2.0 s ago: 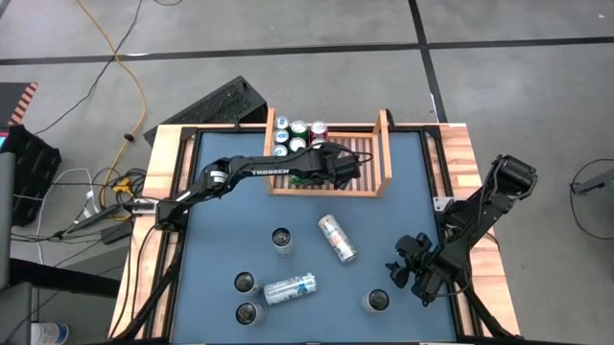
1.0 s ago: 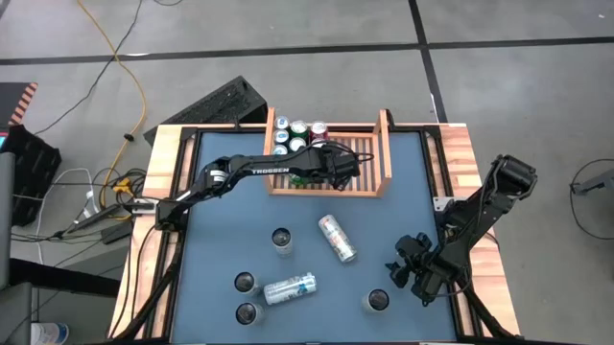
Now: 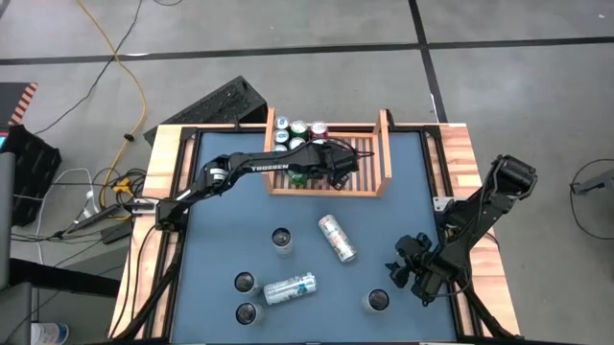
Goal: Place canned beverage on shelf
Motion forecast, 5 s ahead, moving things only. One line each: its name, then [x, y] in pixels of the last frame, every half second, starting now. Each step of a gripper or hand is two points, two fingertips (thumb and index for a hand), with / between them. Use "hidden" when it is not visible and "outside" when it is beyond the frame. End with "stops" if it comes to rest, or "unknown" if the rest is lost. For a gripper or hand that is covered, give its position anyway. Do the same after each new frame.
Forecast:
slim white can with orange print: [337, 239] [337, 239] [337, 239] [337, 239] [337, 239] [337, 239] [337, 239] [337, 239] [329, 225] [321, 212] [318, 213]
robot's left gripper: [316, 158]/[332, 171] [314, 154]/[329, 168] [319, 152]/[334, 166] [324, 147]/[339, 164] [299, 154]/[310, 179] [280, 176]/[287, 205] [268, 187]/[274, 218] [267, 183]/[273, 214] [263, 175]/[271, 206] [263, 166]/[274, 196] [293, 181]/[302, 211]
robot's right gripper: [385, 263]/[396, 249] [385, 263]/[396, 249] [383, 262]/[394, 247] [384, 251]/[395, 236] [375, 235]/[385, 219] [346, 220]/[360, 205] [326, 236]/[339, 221] [323, 234]/[335, 221] [314, 218]/[324, 208] [312, 213]/[322, 202] [308, 214]/[317, 201]

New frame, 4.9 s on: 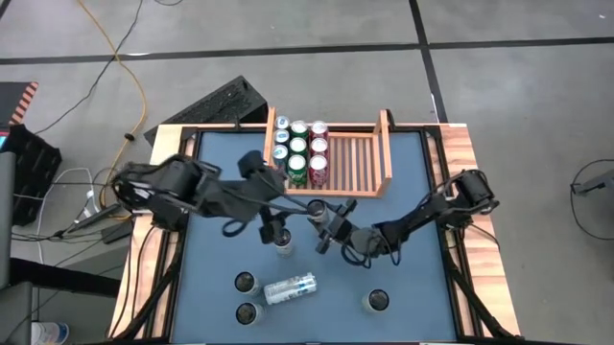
robot's left gripper: [289, 180]/[297, 210] [302, 174]/[311, 203] [301, 173]/[311, 202] [305, 180]/[314, 209] [305, 181]/[313, 210] [303, 181]/[307, 210] [315, 195]/[307, 222] [330, 211]/[320, 234] [332, 204]/[324, 227] [328, 210]/[319, 232] [326, 205]/[318, 226]
robot's right gripper: [309, 214]/[318, 201] [308, 210]/[318, 197] [305, 213]/[315, 199] [303, 217]/[312, 203] [301, 217]/[313, 200] [305, 230]/[319, 207] [358, 230]/[379, 207] [373, 247]/[389, 220] [373, 254]/[388, 227] stops

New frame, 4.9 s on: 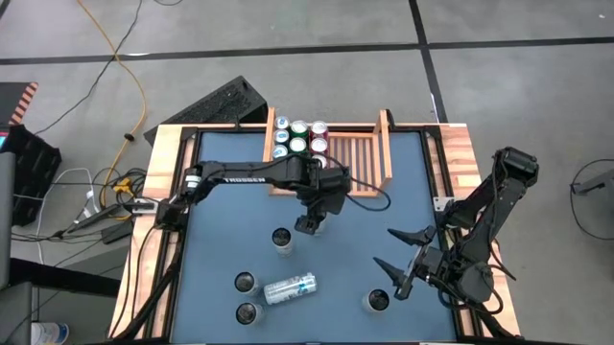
slim white can with orange print: [318, 221] [318, 221] [317, 221] [334, 194] [344, 151] [343, 141] [339, 141] [336, 140] [340, 143] [362, 155] [362, 155]
robot's left gripper: [328, 202]/[320, 224] [327, 207]/[319, 228] [319, 213]/[314, 227] [333, 187]/[330, 203] [341, 137]/[342, 153] [338, 118]/[340, 133] [334, 122]/[335, 137] [337, 127]/[337, 142] [335, 126]/[335, 143] [335, 123]/[335, 141] [316, 99]/[320, 122]
robot's right gripper: [376, 256]/[389, 231] [376, 256]/[389, 230] [376, 256]/[389, 230] [376, 252]/[389, 227] [375, 251]/[388, 226] [369, 241]/[385, 218] [368, 239]/[384, 216] [368, 239]/[384, 217] [368, 239]/[384, 217] [365, 231]/[382, 210] [387, 144]/[410, 136]

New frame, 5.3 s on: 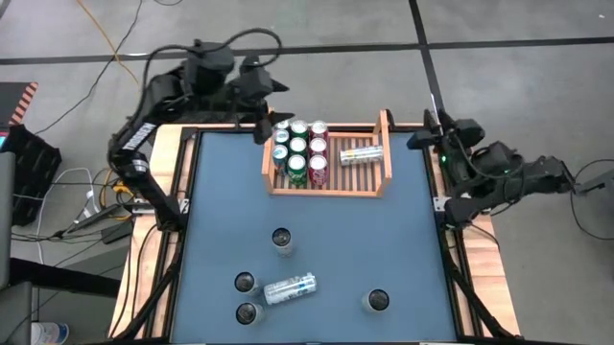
slim white can with orange print: [362, 155] [362, 155] [362, 155] [362, 155] [362, 155] [362, 155] [362, 155] [362, 155] [361, 149] [360, 144] [360, 138]
robot's left gripper: [290, 90]/[296, 114] [278, 101]/[282, 125] [276, 107]/[278, 131] [281, 106]/[284, 130] stops
robot's right gripper: [425, 112]/[438, 111] [425, 126]/[425, 126] [375, 159]/[375, 159] [419, 139]/[419, 139] [412, 145]/[412, 145] [406, 152]/[406, 152] [403, 157]/[403, 157] [395, 158]/[395, 158] [384, 158]/[384, 158] [381, 158]/[381, 158] [380, 154]/[380, 154]

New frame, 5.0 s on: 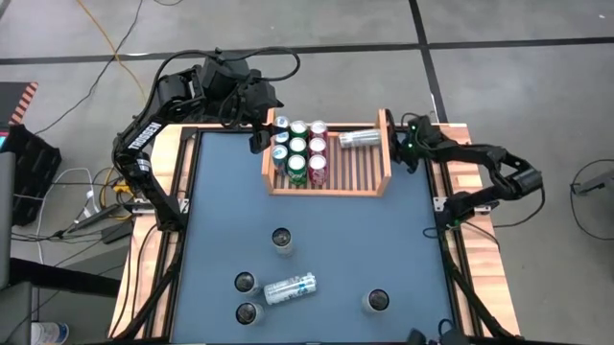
human hand: outside outside outside outside outside [333, 343]/[334, 328] [331, 341]/[336, 318] stops
robot's left gripper: [285, 106]/[288, 129] [286, 110]/[289, 132] [286, 110]/[289, 132] [287, 108]/[290, 131] [326, 113]/[330, 132] [356, 117]/[362, 133] [353, 127]/[359, 143] stops
robot's right gripper: [380, 154]/[380, 154] [380, 128]/[380, 128] [387, 128]/[387, 128] [389, 130]/[389, 130] [410, 96]/[410, 96] [407, 109]/[407, 109] [402, 117]/[402, 117] [400, 118]/[400, 118] [399, 119]/[399, 119] [399, 119]/[399, 119] [394, 125]/[394, 125]

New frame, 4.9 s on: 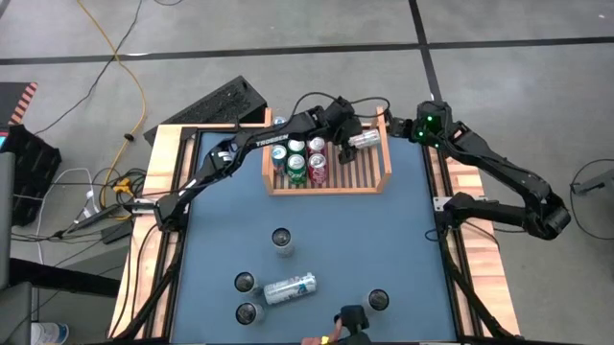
slim white can with orange print: [360, 141] [359, 142] [359, 142] [358, 142] [356, 141] [354, 146] [352, 151] [352, 153] [352, 153] [351, 146] [350, 140]
robot's left gripper: [356, 132]/[359, 148] [347, 127]/[352, 141] [349, 132]/[354, 146] [352, 131]/[357, 144] [351, 132]/[356, 145] [354, 134]/[358, 147] [355, 142]/[359, 157] [346, 147]/[351, 160] [348, 150]/[351, 159] [345, 145]/[349, 155] [340, 133]/[346, 141]
robot's right gripper: [395, 124]/[395, 124] [391, 129]/[391, 129] [390, 138]/[390, 138] [389, 132]/[389, 132] [385, 138]/[385, 138] [374, 143]/[374, 143] [374, 142]/[374, 142] [373, 141]/[373, 141] [375, 139]/[375, 139] [392, 122]/[392, 122] [389, 125]/[389, 125]

